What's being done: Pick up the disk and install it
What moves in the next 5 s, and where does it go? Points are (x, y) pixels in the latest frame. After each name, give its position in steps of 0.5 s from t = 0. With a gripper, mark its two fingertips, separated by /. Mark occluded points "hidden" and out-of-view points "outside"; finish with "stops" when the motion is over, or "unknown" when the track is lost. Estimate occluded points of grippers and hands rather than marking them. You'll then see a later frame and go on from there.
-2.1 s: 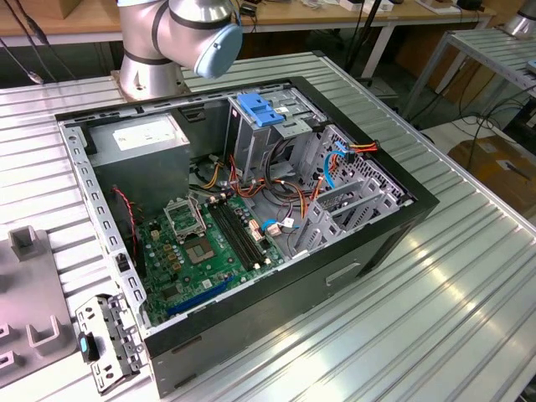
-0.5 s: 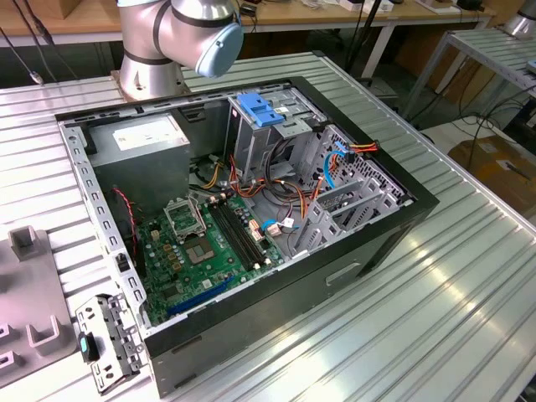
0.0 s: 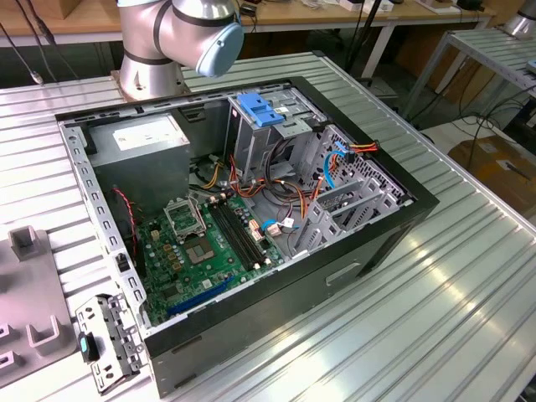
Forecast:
hard disk in blue caddy: hidden (2, 126) (4, 121) (7, 112) (7, 112) (7, 111) (9, 106) (10, 101) (11, 97) (12, 93) (13, 89)

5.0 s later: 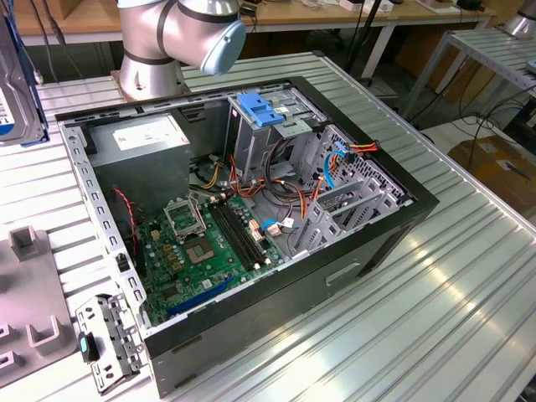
hard disk in blue caddy: (13, 89) (14, 88) (15, 87) (18, 86) (26, 84) (37, 83) (51, 84) (64, 84) (78, 84) (93, 85) (109, 83)
gripper: outside outside outside outside outside outside outside (21, 59)/(26, 76) (39, 58)/(45, 76) (56, 58)/(63, 75) (74, 58)/(81, 74)

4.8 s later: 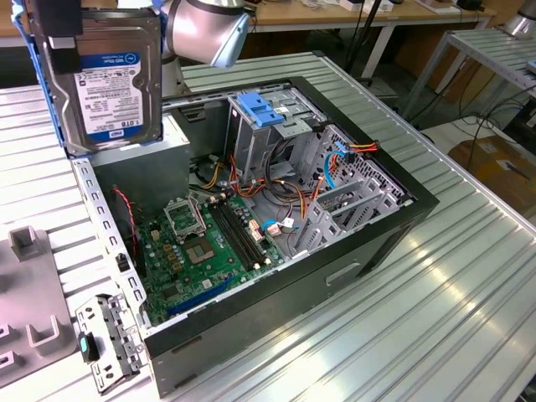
hard disk in blue caddy: (103, 84) (118, 83) (131, 83) (144, 84) (156, 85) (167, 86) (172, 86) (173, 86) (174, 88) (179, 97) (185, 106)
gripper: (67, 58)/(75, 75) (84, 58)/(92, 74) (98, 58)/(106, 74) (111, 58)/(120, 74) (120, 60)/(129, 76) (138, 62)/(148, 78) (144, 63)/(154, 78) (144, 63)/(154, 78) (144, 63)/(154, 78) (146, 65)/(156, 81) (157, 81)/(168, 98)

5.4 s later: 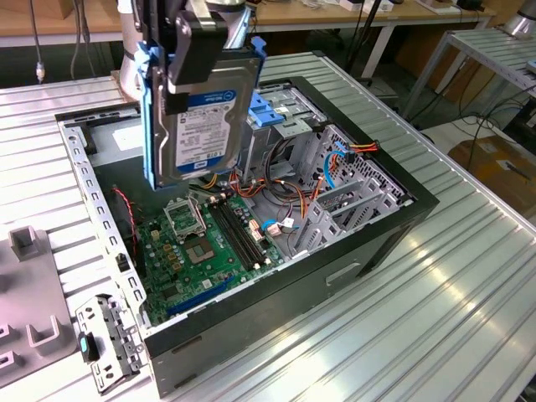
hard disk in blue caddy: (201, 118) (226, 120) (243, 119) (255, 122) (266, 125) (278, 130) (291, 138) (312, 139) (329, 143) (343, 149) (359, 152)
gripper: (170, 94)/(181, 112) (196, 95)/(208, 113) (217, 95)/(230, 111) (235, 94)/(248, 109) (242, 97)/(256, 113) (254, 108)/(268, 124) (270, 115)/(285, 132) (294, 116)/(309, 132) (314, 119)/(330, 135) (330, 126)/(347, 142) (351, 130)/(368, 146)

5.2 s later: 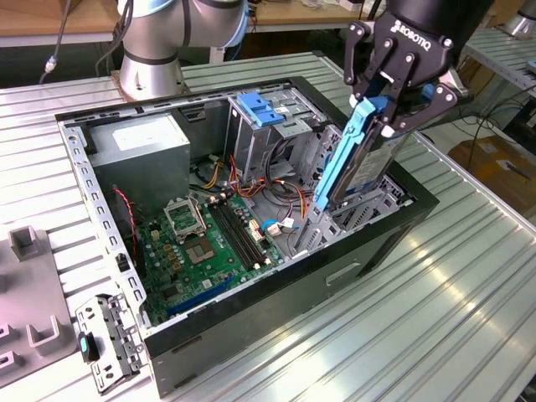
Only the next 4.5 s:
hard disk in blue caddy: (365, 152) (378, 149) (377, 149) (374, 150) (371, 151) (369, 151) (367, 151) (366, 152) stops
gripper: (357, 129)/(374, 145) (372, 127)/(388, 142) (371, 127)/(387, 141) (368, 128)/(385, 142) (365, 130)/(381, 144) (363, 130)/(379, 144) (361, 130)/(377, 145) (359, 131)/(374, 145) (359, 133)/(374, 147) (358, 137)/(373, 151)

